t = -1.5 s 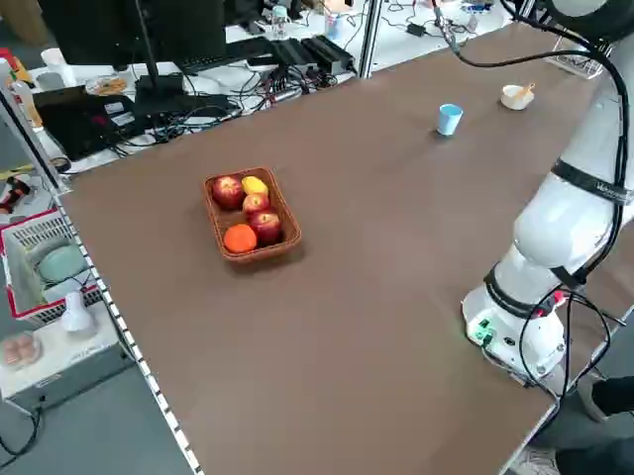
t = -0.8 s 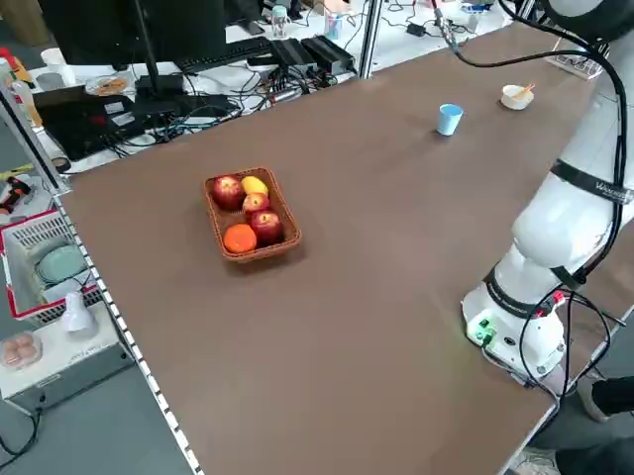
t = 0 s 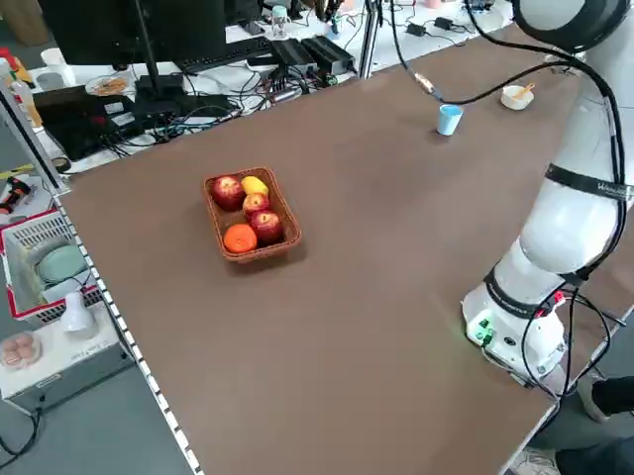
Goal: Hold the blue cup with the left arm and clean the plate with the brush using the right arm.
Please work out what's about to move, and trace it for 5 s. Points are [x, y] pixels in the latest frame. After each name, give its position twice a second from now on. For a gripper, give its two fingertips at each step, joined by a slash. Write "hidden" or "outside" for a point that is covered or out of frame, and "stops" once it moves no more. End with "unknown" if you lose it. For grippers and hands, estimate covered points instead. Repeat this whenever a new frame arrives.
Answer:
left gripper: [319, 20]/[331, 22] [299, 36]/[312, 31] [279, 52]/[294, 40] [275, 68]/[287, 51] [334, 81]/[326, 69] [378, 94]/[361, 84] [403, 105]/[385, 93] [422, 113]/[404, 100] [433, 117]/[415, 104] [439, 120]/[422, 106] [446, 122]/[429, 108]
right gripper: outside outside outside outside [530, 54]/[540, 60] [529, 60]/[540, 66] [528, 68]/[540, 74] [527, 73]/[539, 80] [526, 76]/[538, 84] [525, 79]/[538, 86] [524, 81]/[537, 89]

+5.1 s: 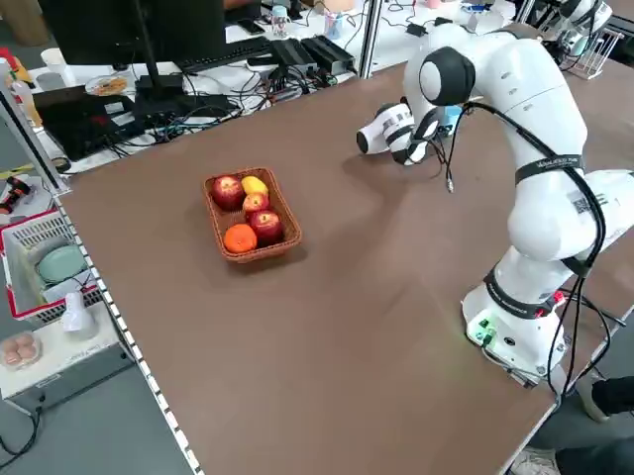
left gripper: [447, 123]/[430, 108] [450, 123]/[433, 109] [453, 124]/[437, 109] [456, 125]/[440, 110] stops
right gripper: [524, 81]/[537, 89] [524, 81]/[537, 89] [524, 82]/[536, 90] [524, 82]/[536, 90] [526, 83]/[535, 89] [527, 84]/[534, 88] [528, 81]/[533, 85] [529, 72]/[534, 76] [529, 62]/[534, 66] [527, 48]/[532, 51] [524, 34]/[529, 37]

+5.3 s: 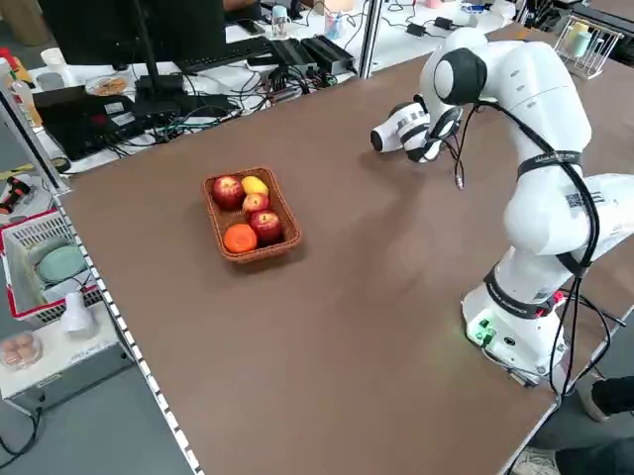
brush with wooden handle: [519, 37] [506, 40] hidden hidden hidden hidden hidden hidden hidden hidden hidden
right gripper: [523, 26]/[528, 29] [509, 31]/[515, 33] [498, 36]/[504, 38] [488, 42]/[494, 44] [486, 50]/[492, 52] [483, 57]/[489, 59] [479, 63]/[485, 65] [475, 70]/[481, 72] [472, 73]/[477, 75] [468, 75]/[474, 77] [465, 77]/[471, 79]

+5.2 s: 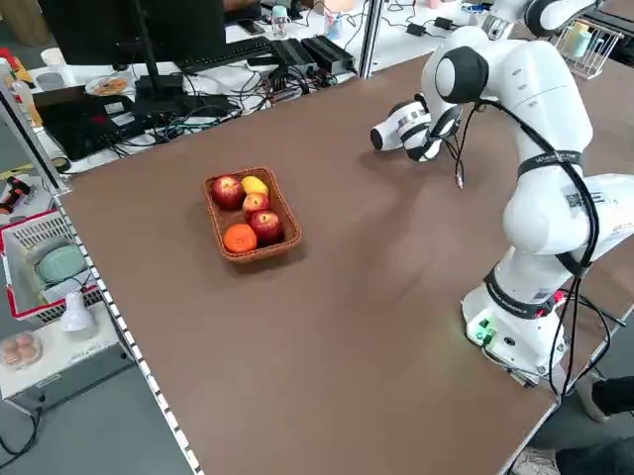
brush with wooden handle: hidden hidden hidden hidden hidden hidden hidden hidden hidden [493, 40] [508, 33]
right gripper: [464, 78]/[470, 80] [464, 80]/[470, 82] [464, 82]/[470, 84] [464, 84]/[470, 86] [462, 80]/[468, 82] [461, 75]/[467, 77] [465, 69]/[471, 71] [469, 64]/[475, 65] [478, 49]/[484, 51] [489, 33]/[495, 35] [507, 20]/[512, 22]

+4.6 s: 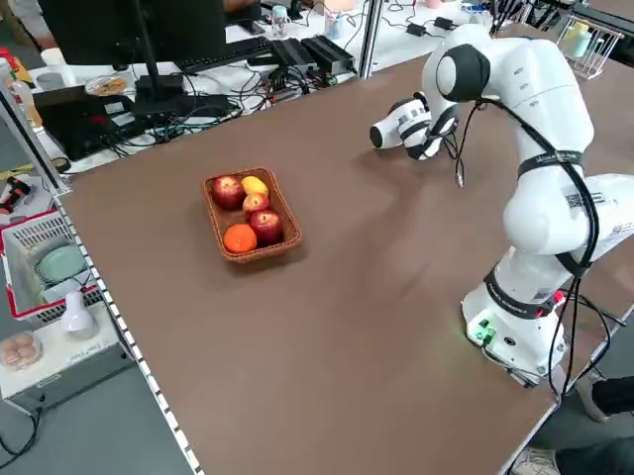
brush with wooden handle: [493, 40] [511, 31] [516, 29] hidden hidden hidden hidden hidden hidden [520, 88] [520, 90]
left gripper: [455, 121]/[443, 110] [455, 121]/[442, 110] [456, 122]/[440, 108] [453, 122]/[437, 107] [448, 119]/[431, 104] [438, 115]/[422, 101] [429, 111]/[412, 97] [398, 83]/[380, 70] [367, 55]/[349, 42] [336, 27]/[317, 15] [334, 37]/[327, 24]
right gripper: [491, 30]/[497, 32] [510, 18]/[516, 20] [515, 15]/[521, 17] [517, 24]/[523, 26] [519, 36]/[525, 38] [520, 48]/[526, 50] [521, 60]/[527, 62] [521, 65]/[527, 68] [521, 70]/[527, 73] [521, 75]/[527, 78] [521, 77]/[529, 80]

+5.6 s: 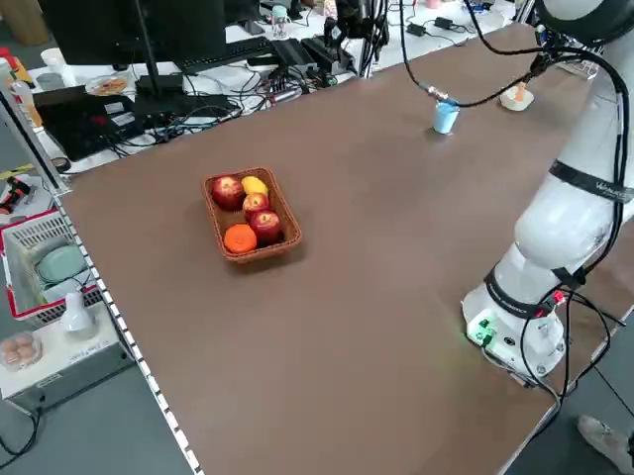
left gripper: [333, 48]/[340, 35] [332, 38]/[339, 27] [330, 27]/[338, 19] outside outside outside outside outside outside outside outside
right gripper: [520, 78]/[531, 82] [522, 78]/[533, 83] [523, 78]/[534, 83] [525, 71]/[535, 77] [526, 58]/[535, 68] [528, 46]/[535, 58] [532, 33]/[539, 44] [536, 22]/[544, 31] outside outside outside

